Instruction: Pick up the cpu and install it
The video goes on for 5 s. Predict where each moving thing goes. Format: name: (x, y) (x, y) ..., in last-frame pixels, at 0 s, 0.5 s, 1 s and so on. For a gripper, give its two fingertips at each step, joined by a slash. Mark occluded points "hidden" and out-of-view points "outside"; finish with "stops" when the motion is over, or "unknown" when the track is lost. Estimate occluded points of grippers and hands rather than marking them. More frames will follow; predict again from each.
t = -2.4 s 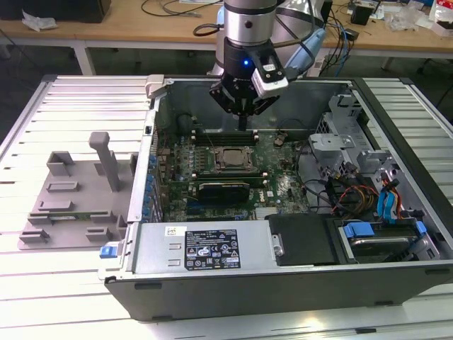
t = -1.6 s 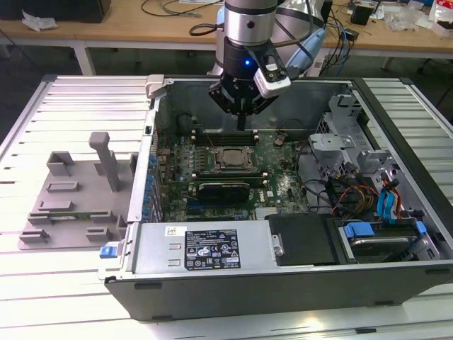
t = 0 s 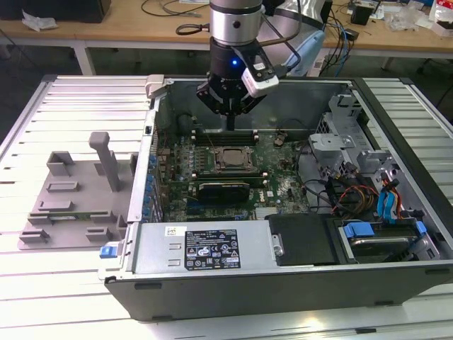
thin metal CPU socket lever: (210, 140) (210, 140) (210, 140) (210, 140) (210, 140) (210, 140) (210, 140) (211, 140) (214, 140) (218, 140) (222, 140)
gripper: (230, 130)/(230, 130) (226, 130)/(226, 130) (223, 131)/(223, 131) (211, 131)/(210, 131) (199, 131)/(198, 131) (197, 129)/(197, 129) (198, 130)/(198, 130) (202, 129)/(202, 129) (206, 129)/(206, 129) (210, 130)/(210, 130) (217, 130)/(217, 130)

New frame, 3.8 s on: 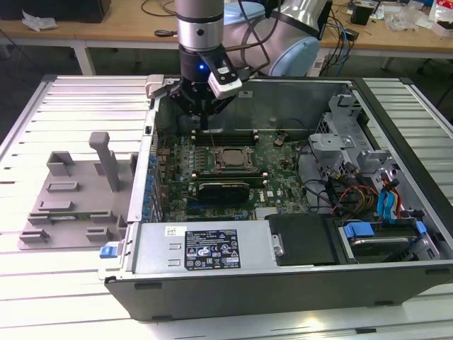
thin metal CPU socket lever: (212, 140) (216, 140) (220, 140) (225, 141) (229, 141) (229, 141) (229, 141) (229, 141) (229, 141) (230, 143) (231, 145)
gripper: (205, 129)/(205, 129) (209, 130)/(209, 130) (214, 130)/(214, 130) (220, 130)/(220, 130) (224, 131)/(224, 131) (225, 134)/(225, 134) (225, 134)/(225, 134) (225, 138)/(225, 138) (226, 140)/(226, 140) (231, 144)/(231, 144) (234, 146)/(234, 146)

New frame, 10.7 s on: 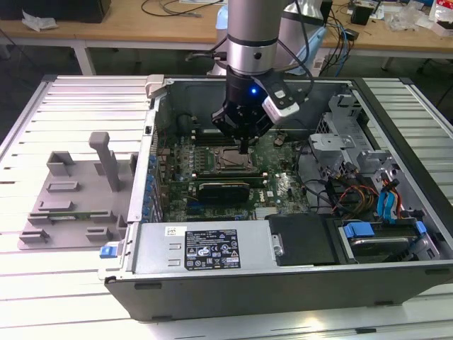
gripper: (243, 152)/(243, 152) (244, 158)/(244, 158) (243, 160)/(243, 160) (237, 162)/(237, 162) (230, 166)/(230, 166) (225, 170)/(225, 170) (221, 171)/(221, 171) (217, 171)/(217, 171) (214, 172)/(214, 172) (213, 171)/(213, 171) (213, 168)/(213, 168)

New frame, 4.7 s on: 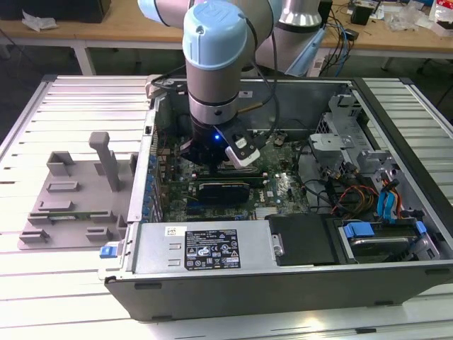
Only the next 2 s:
gripper: (213, 171)/(213, 171) (214, 165)/(214, 165) (220, 164)/(220, 164) (228, 163)/(228, 163) (238, 162)/(237, 162)

